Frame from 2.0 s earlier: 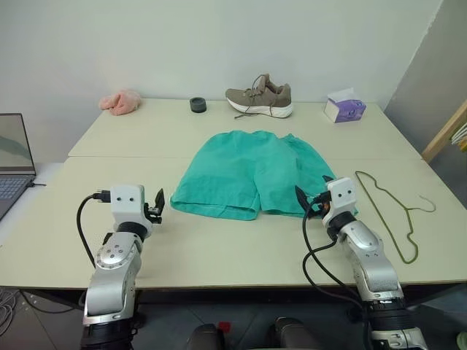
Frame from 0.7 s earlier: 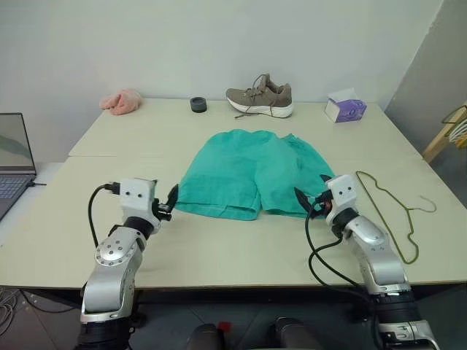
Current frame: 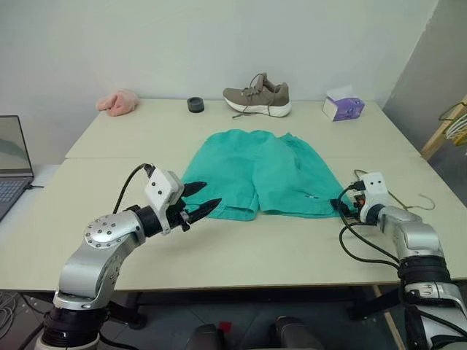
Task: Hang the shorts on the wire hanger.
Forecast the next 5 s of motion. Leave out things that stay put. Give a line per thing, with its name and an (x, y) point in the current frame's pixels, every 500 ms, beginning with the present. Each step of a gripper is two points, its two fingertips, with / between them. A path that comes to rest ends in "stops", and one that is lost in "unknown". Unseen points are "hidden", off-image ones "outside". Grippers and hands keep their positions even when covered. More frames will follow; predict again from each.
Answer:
teal shorts: (257, 176) (248, 178) (232, 187) (228, 191) (227, 192) (219, 186) (208, 177) (203, 170) (213, 181) (229, 191) (216, 88)
green wire hanger: (393, 211) (388, 209) (394, 212) (391, 210) (389, 209) (387, 208) (383, 206) (386, 207) (387, 207) (384, 205) (382, 200)
left gripper: (207, 183)/(223, 198) (206, 184)/(220, 200) (196, 178)/(209, 192) (228, 206)/(239, 223) (237, 234)/(245, 252) (218, 226)/(222, 239) (183, 205)/(184, 211) (173, 198)/(174, 203) (180, 214)/(180, 219) (174, 187)/(174, 191) (136, 36)/(139, 37)
right gripper: (330, 201)/(340, 198) (316, 212)/(320, 210) (239, 240)/(241, 236) (263, 264)/(261, 231) (285, 255)/(285, 219) (287, 232)/(288, 199) (282, 202)/(283, 174) (266, 179)/(268, 170) (289, 186)/(290, 182) (297, 199)/(297, 194) (290, 47)/(290, 42)

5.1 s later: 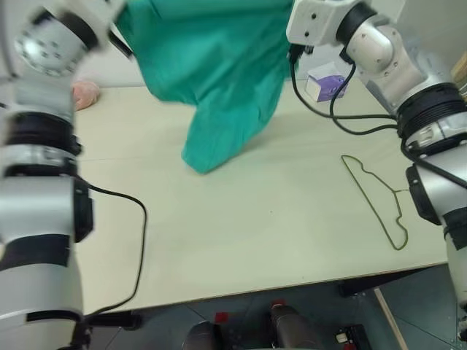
teal shorts: (212, 62) (225, 149) (229, 204) (231, 217) (234, 220) (234, 223) (226, 226) stops
green wire hanger: (382, 198) (376, 201) (387, 207) (391, 209) (393, 210) (392, 209) (381, 204) (377, 205) (366, 202) (321, 163) (268, 156)
left gripper: (128, 0)/(131, 0) (168, 162)/(168, 166) (170, 260)/(173, 265) (183, 254)/(189, 265) (203, 212)/(214, 234) (222, 176)/(237, 207) (239, 167)/(249, 202) (240, 165)/(250, 202) (232, 161)/(243, 194) (207, 140)/(224, 165) (214, 164)/(225, 185)
right gripper: (287, 9)/(288, 4) (274, 164)/(274, 160) (290, 228)/(288, 225) (296, 232)/(299, 224) (299, 214)/(310, 198) (317, 201)/(334, 181) (380, 205)/(393, 200) (381, 208)/(387, 205) (376, 201)/(379, 198) (336, 154)/(338, 150) (285, 139)/(287, 135)

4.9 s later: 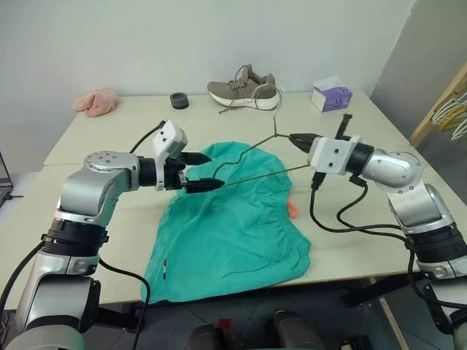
teal shorts: (228, 227) (228, 227) (226, 227) (224, 227) (223, 227) (224, 227) (224, 227) (224, 227) (221, 227) stops
green wire hanger: (271, 155) (255, 157) (253, 165) (252, 171) (256, 182) (266, 184) (282, 179) (299, 174) (336, 198) (323, 205) (324, 207)
left gripper: (212, 159)/(225, 182) (220, 183)/(225, 198) (218, 196)/(220, 200) (213, 197)/(215, 200) (209, 199)/(211, 203) (205, 196)/(209, 201) (192, 184)/(199, 193) (178, 171)/(190, 184) (192, 190)/(204, 205) (189, 172)/(202, 190) (178, 171)/(194, 187)
right gripper: (288, 139)/(290, 135) (273, 140)/(274, 136) (270, 151)/(271, 147) (281, 185)/(285, 156) (293, 199)/(299, 172) (297, 202)/(300, 189) (311, 206)/(313, 198) (325, 210)/(327, 206) (354, 246)/(356, 243) (344, 255)/(346, 252) (345, 260)/(347, 257)

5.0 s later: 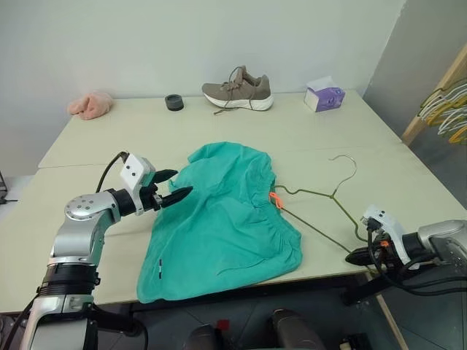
teal shorts: (220, 226) (219, 226) (219, 221) (220, 212) (213, 215) (210, 220) (209, 222) (210, 222) (210, 222) (210, 222) (216, 222)
green wire hanger: (324, 207) (305, 202) (290, 190) (279, 167) (257, 168) (239, 180) (231, 183) (234, 176) (235, 165) (233, 159) (232, 160)
left gripper: (178, 171)/(194, 187) (186, 171)/(200, 190) (189, 171)/(204, 190) (183, 152)/(199, 175) (184, 129)/(197, 161) (198, 149)/(203, 182) (202, 176)/(203, 196) (203, 191)/(205, 194) (203, 189)/(205, 192) (204, 187)/(206, 189) (202, 191)/(205, 193)
right gripper: (345, 260)/(347, 257) (319, 249)/(320, 246) (290, 227)/(290, 224) (289, 208)/(290, 204) (283, 199)/(285, 196) (276, 196)/(277, 193) (274, 193)/(274, 190) (291, 203)/(292, 188) (297, 219)/(304, 191) (275, 218)/(287, 202) (288, 206)/(291, 203)

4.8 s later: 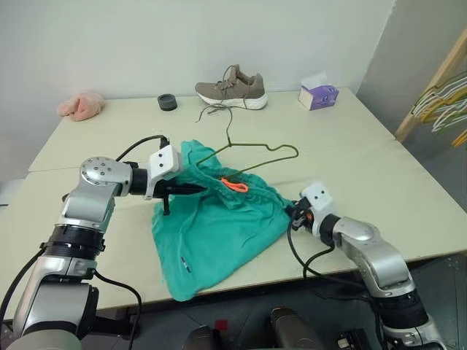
teal shorts: (213, 220) (221, 224) (224, 227) (224, 228) (223, 228) (226, 229) (228, 230) (230, 232) stops
green wire hanger: (233, 158) (230, 162) (225, 171) (218, 183) (219, 192) (224, 196) (228, 199) (232, 201) (236, 202) (240, 199) (244, 197)
left gripper: (206, 187)/(208, 190) (197, 196)/(200, 198) (189, 203)/(191, 206) (180, 208)/(182, 211) (181, 212)/(183, 215) (187, 214)/(188, 217) (191, 216)/(193, 219) (196, 217)/(197, 220) (197, 211)/(199, 217) (194, 197)/(198, 214) (190, 184)/(197, 210)
right gripper: (285, 209)/(288, 206) (293, 202)/(295, 198) (297, 197)/(298, 193) (295, 195)/(296, 192) (282, 189)/(283, 186) (278, 197)/(281, 187) (277, 207)/(282, 189) (274, 211)/(278, 194) (273, 212)/(277, 203) (276, 211)/(279, 205) (278, 211)/(282, 207)

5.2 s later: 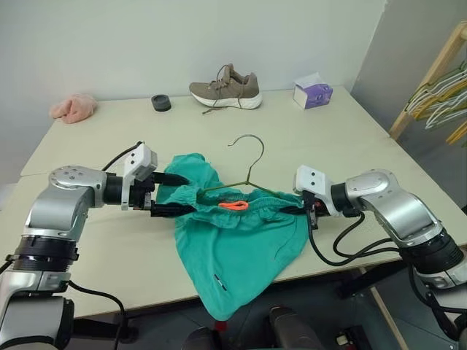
teal shorts: (233, 233) (244, 231) (255, 229) (312, 237) (405, 229) (449, 194) (458, 210) (458, 211) (459, 220) (457, 242) (460, 252)
green wire hanger: (245, 196) (260, 191) (276, 187) (371, 206) hidden hidden hidden hidden hidden hidden hidden
left gripper: (190, 182)/(197, 210) (188, 179)/(196, 206) (185, 176)/(195, 201) (268, 189)/(271, 222) (330, 163)/(339, 203) (354, 140)/(369, 182) (374, 125)/(387, 170) (417, 110)/(433, 158) (426, 106)/(444, 152) (399, 109)/(416, 152) (356, 115)/(374, 152)
right gripper: (279, 211)/(282, 207) (292, 213)/(295, 210) (305, 216)/(308, 212) (374, 256)/(377, 253) outside outside outside outside outside outside (412, 124)/(460, 98)

